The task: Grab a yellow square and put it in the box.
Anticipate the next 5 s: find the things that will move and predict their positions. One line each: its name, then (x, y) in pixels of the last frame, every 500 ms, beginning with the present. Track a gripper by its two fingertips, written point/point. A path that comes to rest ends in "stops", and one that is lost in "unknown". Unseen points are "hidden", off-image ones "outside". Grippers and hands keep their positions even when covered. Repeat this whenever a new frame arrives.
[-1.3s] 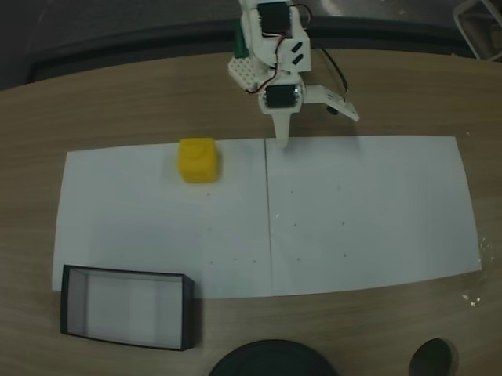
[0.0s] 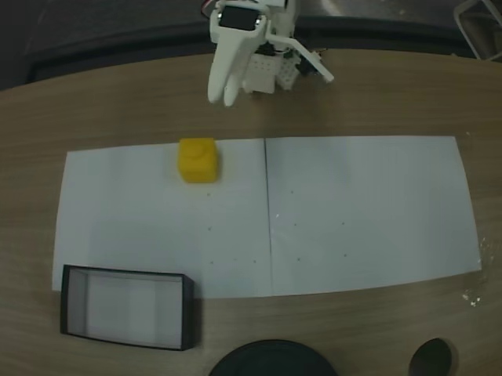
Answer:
yellow block: (198, 161) (198, 161) (198, 161) (198, 161) (185, 172) (160, 218) (154, 270) (156, 293) (158, 316) (158, 320) (158, 320)
white robot gripper: (213, 102)/(228, 105) (201, 130)/(217, 124) (190, 159)/(206, 142) (184, 177)/(200, 154) (173, 187)/(188, 165) (148, 232)/(165, 208) (141, 275)/(157, 248) (141, 268)/(155, 247) (140, 261)/(153, 247) (268, 120)/(268, 115) (288, 73)/(286, 74)

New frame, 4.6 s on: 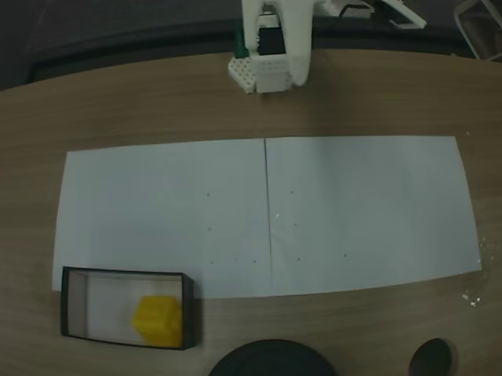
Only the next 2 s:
white robot gripper: (300, 85)/(296, 82) (285, 70)/(284, 71) (278, 73)/(278, 75) (279, 112)/(279, 109) (275, 163)/(275, 159)

